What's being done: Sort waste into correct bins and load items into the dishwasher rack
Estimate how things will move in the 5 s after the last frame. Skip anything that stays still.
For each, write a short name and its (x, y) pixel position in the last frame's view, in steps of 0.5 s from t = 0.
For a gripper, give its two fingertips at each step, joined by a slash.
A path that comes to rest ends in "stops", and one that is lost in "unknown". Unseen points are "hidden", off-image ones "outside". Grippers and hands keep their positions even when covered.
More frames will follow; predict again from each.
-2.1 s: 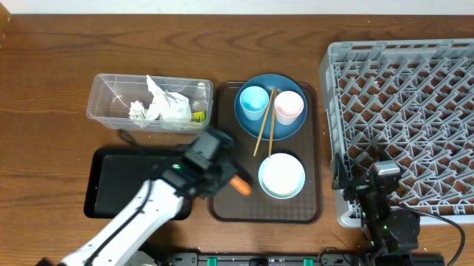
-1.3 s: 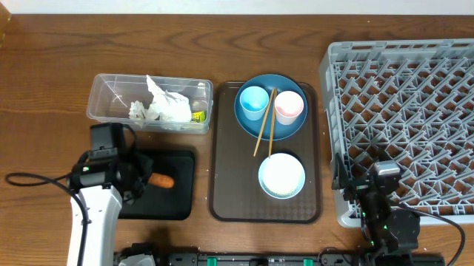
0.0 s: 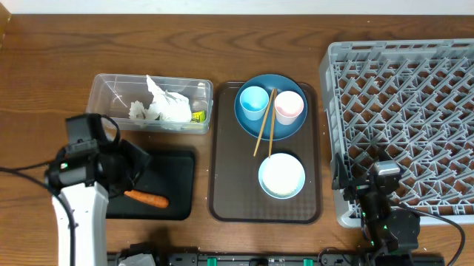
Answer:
light blue bowl: (281, 176) (281, 176) (281, 176) hidden hidden (277, 177) (262, 182) (248, 185) (241, 184) stops
white rice: (281, 174) (281, 174) (281, 174) hidden hidden (277, 175) (262, 181) (248, 185) (241, 184) (241, 184) hidden
robot's left gripper: (143, 166)/(153, 154) (210, 159)/(224, 155) (282, 181)/(296, 183) (281, 187)/(294, 190) (266, 177)/(279, 180) (260, 180)/(270, 182) (244, 186)/(248, 187) (218, 185)/(226, 185) (199, 177)/(223, 176) (239, 180)/(277, 183) (264, 190)/(283, 193)

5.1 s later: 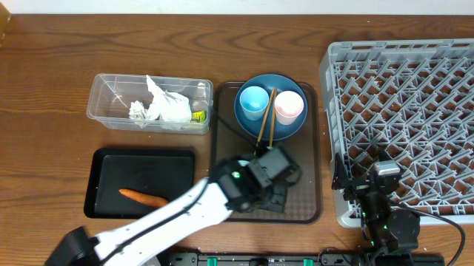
light blue bowl: (241, 184) (241, 183) (241, 183) (241, 183) (241, 183) (241, 183) (241, 183) (240, 183) (237, 183) (226, 181) (206, 173)
white rice: hidden (241, 184) (241, 184) (241, 184) (241, 184) (241, 184) (241, 184) (241, 184) (238, 184) (228, 181) (208, 173)
robot's left gripper: (268, 194)/(286, 198) (264, 195)/(282, 200) (261, 186)/(275, 190) (261, 183)/(274, 186) (260, 184)/(273, 187) (258, 186)/(271, 189) (258, 187)/(269, 190) (259, 187)/(268, 190) (262, 188)/(263, 188) (250, 188)/(251, 188) (232, 176)/(232, 176)

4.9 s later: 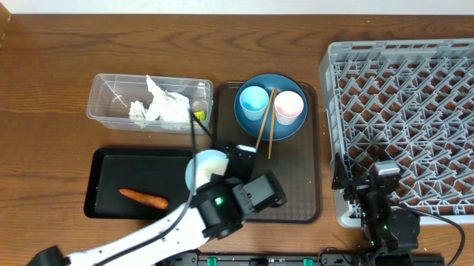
light blue bowl: (210, 174) (190, 167) (159, 162) (141, 164) (143, 164) (144, 161) (140, 164) (141, 167) (150, 166) (160, 165) (161, 164)
white rice: (212, 174) (192, 167) (161, 163) (141, 166) (140, 169) (138, 169) (135, 174) (136, 179) (143, 181) (150, 183) (151, 182)
robot's left gripper: (237, 178)/(238, 178) (215, 168)/(216, 168) (189, 158)/(190, 158) (161, 156)/(162, 156) (152, 148)/(153, 148) (150, 147)/(150, 147) (136, 152)/(136, 151) (139, 158)/(139, 158) (146, 152)/(146, 152) (152, 154)/(152, 154) (152, 153)/(152, 153)

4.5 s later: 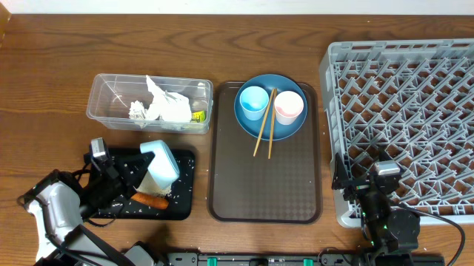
light blue bowl: (160, 165) (161, 164) (162, 164) (163, 163) (160, 163) (140, 153) (159, 155) (207, 171) (245, 184) (263, 192) (267, 196)
robot's left gripper: (152, 154)/(152, 154) (152, 153)/(152, 153) (152, 153)/(152, 153) (155, 153)/(155, 152) (154, 151)/(153, 151) (136, 137)/(137, 136) (177, 146)/(177, 146) (226, 171)/(227, 171) (272, 189)/(272, 190) (282, 194)/(286, 195) (285, 190)/(293, 193)

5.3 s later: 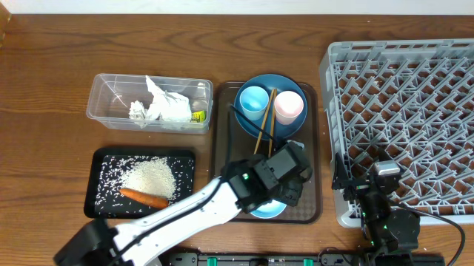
robot's left gripper: (292, 183)/(300, 186) (267, 155)/(277, 156) (228, 170)/(247, 171) (213, 169)/(244, 171) (171, 151)/(204, 143) (155, 151)/(192, 138) (155, 145)/(192, 131) (158, 146)/(195, 133) (174, 147)/(210, 135) (227, 109)/(253, 103) (240, 104)/(260, 97)
robot's right gripper: (337, 154)/(377, 149) (337, 154)/(377, 149) (337, 154)/(377, 149) (337, 154)/(377, 149) (337, 154)/(377, 149) (339, 161)/(377, 159) (351, 126)/(395, 131) (347, 138)/(358, 139) (346, 153)/(364, 155) stops

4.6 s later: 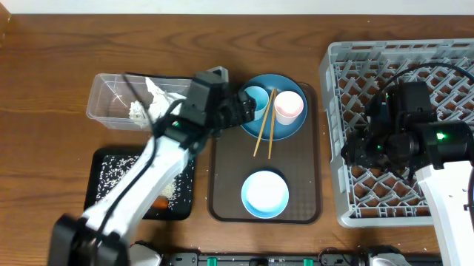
light blue cup: (254, 102) (256, 102) (259, 102) (260, 101) (261, 113) (272, 140) (288, 155) (288, 153) (288, 152) stops
robot's left gripper: (231, 107)/(256, 101) (240, 104)/(259, 97) (243, 105)/(250, 102) (246, 104)/(246, 104) (237, 105)/(237, 105) (266, 147)/(266, 147) (269, 155)/(270, 155) (270, 157)/(271, 157) (271, 157)/(271, 157) (272, 151)/(273, 151) (271, 157)/(271, 157)
robot's right gripper: (343, 152)/(364, 155) (343, 151)/(364, 153) (343, 152)/(365, 153) (342, 152)/(366, 154) (334, 152)/(364, 153) (300, 175)/(311, 156) (300, 175)/(302, 157) (298, 172)/(300, 148) (297, 170)/(299, 139) (297, 163)/(299, 139) (296, 164)/(299, 128)

